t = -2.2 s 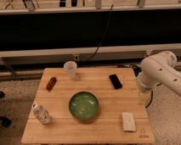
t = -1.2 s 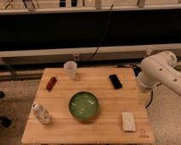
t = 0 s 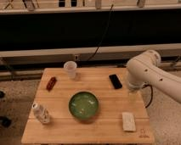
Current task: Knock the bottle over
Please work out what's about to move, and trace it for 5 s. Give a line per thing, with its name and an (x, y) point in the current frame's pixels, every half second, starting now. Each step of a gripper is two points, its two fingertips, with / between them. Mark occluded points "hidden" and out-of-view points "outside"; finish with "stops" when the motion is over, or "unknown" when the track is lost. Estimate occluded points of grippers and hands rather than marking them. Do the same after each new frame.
robot's right gripper: (130, 103)/(124, 82) (123, 102)/(115, 82) (118, 103)/(109, 83) (109, 105)/(100, 85) (103, 108)/(92, 88) (96, 111)/(85, 92) (89, 111)/(80, 97) (81, 107)/(78, 102) (79, 108)/(78, 107) (77, 114)/(76, 113) (70, 119)/(69, 118)

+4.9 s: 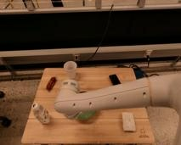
robot's right gripper: (72, 118)/(71, 117) (66, 121)/(64, 120) (55, 123)/(54, 122) (48, 125)/(47, 124) (43, 125)/(41, 124) (39, 125)/(38, 125) (36, 125)/(34, 124) (33, 124)/(32, 124) (32, 123)/(30, 122) (31, 121)/(30, 121) (29, 121)/(27, 121)

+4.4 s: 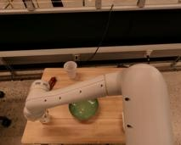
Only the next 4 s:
white patterned bottle: (42, 113) (41, 113) (41, 113) (41, 112) (42, 111) (42, 111) (46, 109) (50, 107) (50, 91)
robot's right gripper: (32, 121)/(30, 121) (29, 121)/(27, 121) (28, 119)/(26, 119) (27, 117)/(26, 117) (28, 115)/(26, 115) (28, 114)/(26, 114) (28, 112)/(27, 113) (27, 113)/(25, 113) (28, 111)/(27, 111)

